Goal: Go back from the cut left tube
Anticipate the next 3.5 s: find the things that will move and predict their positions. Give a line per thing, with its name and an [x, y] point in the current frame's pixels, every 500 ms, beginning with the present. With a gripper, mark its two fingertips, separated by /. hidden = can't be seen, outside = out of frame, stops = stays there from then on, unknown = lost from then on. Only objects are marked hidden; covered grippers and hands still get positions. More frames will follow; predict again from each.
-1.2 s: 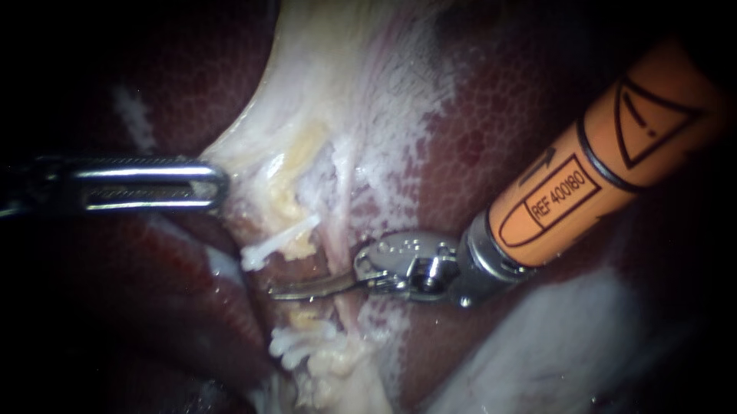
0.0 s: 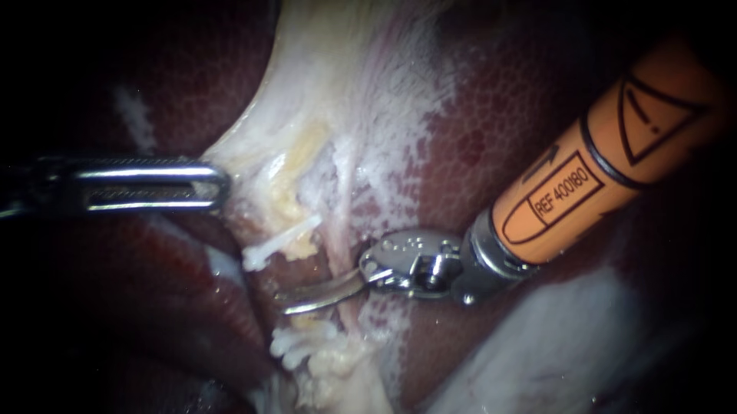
pale gallbladder: [309, 115] [309, 115] [309, 115] [309, 115] [311, 114] [315, 113] [324, 112] [342, 112]
left gripper: [228, 179]/[225, 202] [229, 178]/[226, 200] [229, 176]/[226, 198] [229, 175]/[226, 197] [231, 173]/[228, 195] [238, 172]/[234, 194] [254, 173]/[251, 194] [295, 178]/[291, 197]
right gripper (scissors): [276, 299]/[283, 312] [332, 277]/[340, 291] [389, 238]/[406, 274] [424, 206]/[445, 266] [437, 194]/[461, 266] [439, 190]/[459, 264] [441, 187]/[457, 261] [448, 187]/[466, 260]

